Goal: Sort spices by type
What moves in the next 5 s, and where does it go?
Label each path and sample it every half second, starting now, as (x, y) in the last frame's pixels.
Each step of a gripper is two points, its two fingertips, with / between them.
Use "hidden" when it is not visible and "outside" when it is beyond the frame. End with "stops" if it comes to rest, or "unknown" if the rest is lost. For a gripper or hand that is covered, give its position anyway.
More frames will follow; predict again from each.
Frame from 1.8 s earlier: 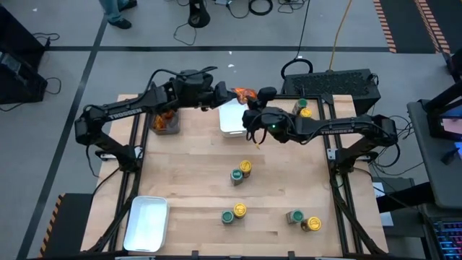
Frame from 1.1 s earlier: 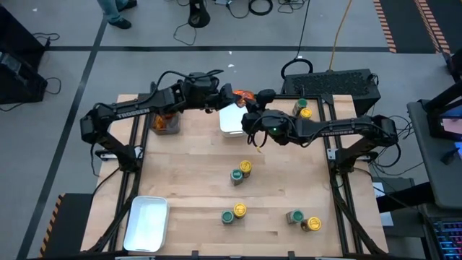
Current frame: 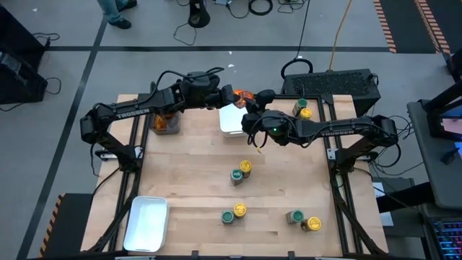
orange spice packet: (243, 97) (236, 93) (205, 92) (169, 115) (166, 117) (165, 118) (165, 120) (166, 122) stops
robot's left gripper: (240, 97)/(240, 97) (236, 91)/(236, 91) (198, 91)/(198, 91) (172, 114)/(172, 114) (167, 113)/(167, 113) (166, 113)/(166, 113) (167, 115)/(167, 115) (163, 123)/(163, 123) (166, 121)/(167, 122) (163, 118)/(167, 122) (167, 113)/(173, 118)
robot's right gripper: (245, 100)/(245, 99) (244, 102)/(246, 95) (257, 100)/(262, 88) (256, 101)/(261, 90) (256, 103)/(261, 91) (256, 103)/(261, 92) (259, 107)/(264, 96) stops

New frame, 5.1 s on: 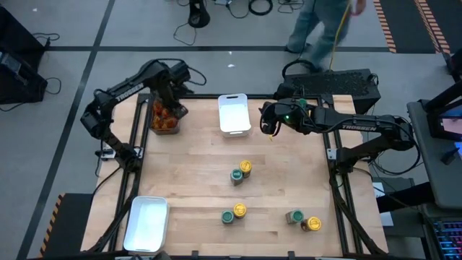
green-lidded spice jar: (237, 177) (237, 177) (237, 177) (237, 177) (237, 177) (237, 177) (237, 177) (237, 177) (237, 177) (236, 174) (230, 156)
robot's left gripper: (170, 110)/(176, 115) (201, 99)/(203, 106) (215, 133)/(213, 141) (222, 152)/(220, 161) (232, 169)/(234, 178) (233, 168)/(234, 177) (235, 166)/(238, 183) (238, 166)/(241, 183) (237, 166)/(242, 182) (238, 167)/(241, 177) (229, 160)/(232, 169)
robot's right gripper: (259, 107)/(264, 96) (253, 123)/(257, 111) (256, 161)/(255, 149) (261, 174)/(261, 163) (281, 187)/(278, 174) (276, 181)/(275, 169) (272, 178)/(272, 166) stops

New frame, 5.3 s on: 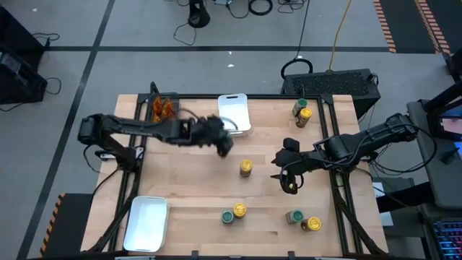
green-lidded spice jar: (224, 133) (226, 102) (224, 102) (222, 102) (225, 102) (229, 102) stops
robot's left gripper: (224, 131)/(230, 137) (223, 94)/(230, 97) (222, 97)/(230, 100) (215, 96)/(223, 97) (217, 97)/(225, 98) (224, 93)/(232, 95) (221, 92)/(229, 95) (223, 90)/(231, 92) (224, 91)/(234, 94) (226, 89)/(237, 93) (222, 79)/(232, 85)
robot's right gripper: (271, 176)/(272, 164) (254, 141)/(259, 131) (256, 124)/(262, 114) (257, 115)/(262, 104) (258, 112)/(262, 101) (258, 112)/(262, 101) (258, 112)/(262, 101) (258, 112)/(262, 101) (258, 112)/(262, 101) (259, 114)/(264, 103) (265, 117)/(269, 107)

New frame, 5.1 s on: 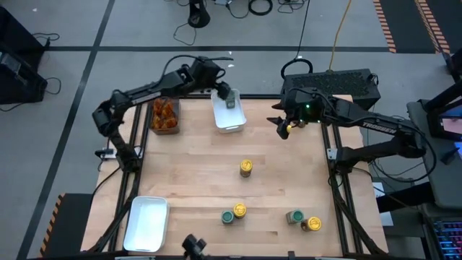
robot's left gripper: (218, 79)/(228, 86) (207, 111)/(214, 118) (218, 132)/(221, 136) (225, 134)/(225, 135) (221, 126)/(222, 126) (220, 125)/(220, 126) (220, 115)/(220, 115) (217, 116)/(220, 122) (214, 110)/(221, 120) stops
robot's right gripper: (267, 118)/(271, 108) (269, 119)/(273, 109) (266, 109)/(271, 99) (267, 109)/(272, 98) (269, 103)/(275, 93) (270, 104)/(276, 95) (278, 92)/(286, 85) (280, 93)/(288, 88) (290, 88)/(299, 85) (292, 101)/(303, 96) (295, 105)/(306, 100)

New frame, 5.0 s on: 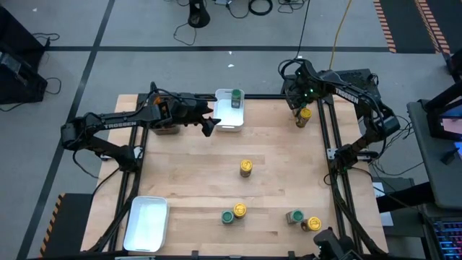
green-lidded spice jar: (300, 108) (298, 109) (296, 110) (294, 110) (291, 115) (291, 115) (291, 115) (291, 115) (291, 115) (288, 114) (271, 112)
robot's right gripper: (295, 105)/(306, 100) (296, 107)/(306, 102) (299, 108)/(305, 105) (296, 108)/(301, 106) (293, 113)/(296, 112) (289, 108)/(294, 104) (286, 111)/(296, 103) (285, 114)/(295, 107) (288, 115)/(295, 109) (287, 115)/(292, 110) (271, 95)/(276, 89)

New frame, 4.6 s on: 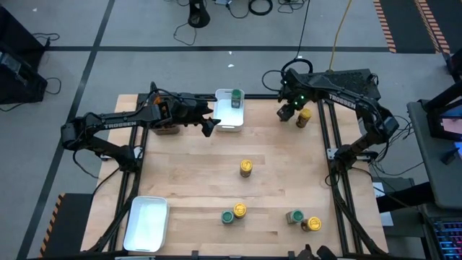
green-lidded spice jar: (287, 113) (267, 111) (246, 109) (234, 108) stops
robot's left gripper: (213, 111)/(221, 120) (212, 111)/(219, 121) (200, 106)/(208, 115) (200, 106)/(208, 115) (200, 105)/(208, 114) (200, 105)/(208, 114) (200, 105)/(208, 114) (200, 105)/(208, 114) (203, 111)/(210, 120) (215, 141)/(215, 155) (224, 157)/(220, 172)
robot's right gripper: (285, 113)/(290, 108) (266, 93)/(271, 87) (239, 101)/(242, 94) (236, 109)/(237, 101) (236, 111)/(235, 103) (238, 111)/(238, 103) (239, 110)/(239, 102) (241, 110)/(240, 99) (247, 109)/(247, 97) (260, 118)/(261, 107) (275, 137)/(278, 125)

